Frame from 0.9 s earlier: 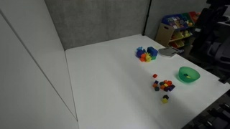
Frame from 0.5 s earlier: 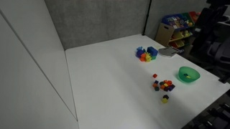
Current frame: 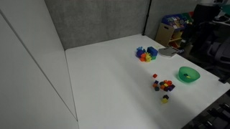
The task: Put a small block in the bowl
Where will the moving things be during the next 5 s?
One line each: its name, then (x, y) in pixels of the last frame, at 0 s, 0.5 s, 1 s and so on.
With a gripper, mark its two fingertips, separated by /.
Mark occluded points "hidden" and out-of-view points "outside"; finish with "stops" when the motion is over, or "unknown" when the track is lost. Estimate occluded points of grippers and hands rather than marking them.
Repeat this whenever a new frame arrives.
small black block: (166, 97) (166, 97) (166, 97) (166, 97) (166, 97) (166, 97) (166, 97) (166, 97) (166, 97) (166, 89) (180, 78)
gripper: (193, 43)/(184, 47) (179, 56)/(170, 60) (174, 73)/(164, 76) (173, 78)/(164, 82) (174, 81)/(164, 83) (172, 86)/(163, 87) (171, 92)/(162, 94) (171, 95)/(162, 98) (168, 97)/(164, 98) (168, 90)/(164, 91) (181, 76)/(177, 76)

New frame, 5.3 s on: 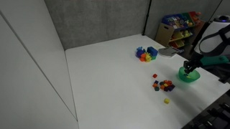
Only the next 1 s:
small black block: (187, 71) (184, 77) (184, 77)
gripper: (191, 71)/(186, 72) (204, 67)/(194, 67) (206, 69)/(196, 69)

